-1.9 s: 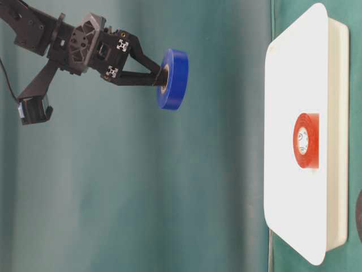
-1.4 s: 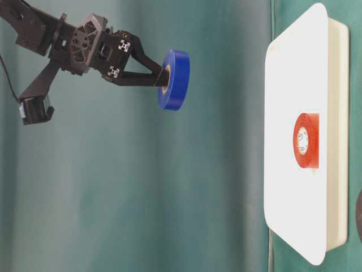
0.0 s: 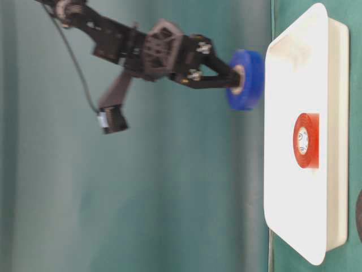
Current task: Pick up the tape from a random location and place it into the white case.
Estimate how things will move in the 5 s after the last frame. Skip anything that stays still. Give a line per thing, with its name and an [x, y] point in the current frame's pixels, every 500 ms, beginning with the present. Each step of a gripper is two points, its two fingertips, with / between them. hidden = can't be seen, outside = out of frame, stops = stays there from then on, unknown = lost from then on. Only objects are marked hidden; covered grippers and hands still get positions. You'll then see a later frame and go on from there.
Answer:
blue tape roll: [245, 80] [299, 83] [300, 80] [315, 80] stops
robot's right gripper: [221, 94]/[216, 88] [273, 101]/[266, 95] [275, 97]/[267, 91] [279, 103]/[259, 87] [221, 93]/[207, 77] [197, 93]/[185, 78] [201, 120]/[188, 111] [157, 100]/[153, 98] outside/[115, 10] outside outside

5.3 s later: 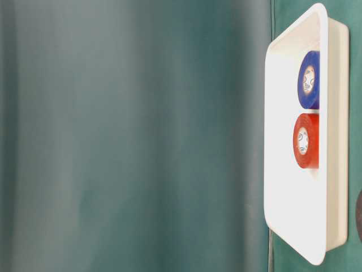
robot's left gripper: outside outside outside outside [240, 270]/outside outside [276, 270]/outside [273, 266]/outside [274, 265]/outside [305, 268]/outside outside

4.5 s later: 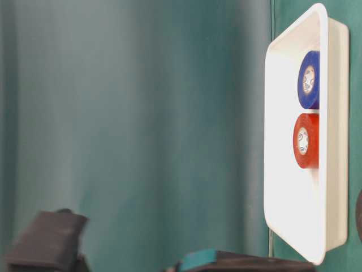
robot's left gripper: [308, 268]/outside outside outside outside outside outside outside outside outside outside [196, 264]/outside

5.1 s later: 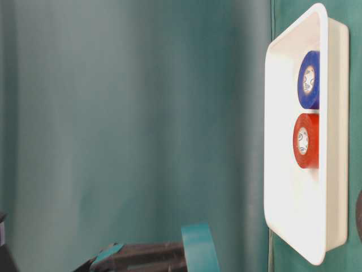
teal tape roll: [201, 263] [191, 238] [183, 220] [184, 207] [192, 196] [195, 199] [199, 201] [219, 204] [283, 202] [289, 199] [305, 198]
robot's left gripper: [195, 251]/[197, 262] [183, 219]/[184, 220] [179, 217]/[180, 216] [187, 189]/[188, 188] [186, 194]/[187, 192] [190, 196]/[191, 194] [190, 197]/[191, 194] [212, 201]/[214, 199] [275, 198]/[280, 195] [275, 197]/[279, 195] [267, 201]/[287, 190]

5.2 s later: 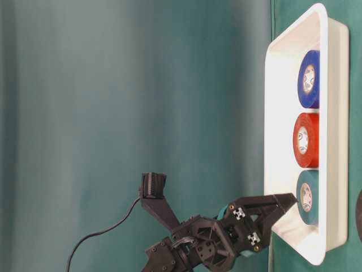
robot's left gripper: [269, 204]/[288, 193] [207, 199]/[217, 188] [200, 199]/[210, 189] [213, 186]/[227, 191] [209, 184]/[223, 192] [133, 241]/outside outside outside outside outside outside

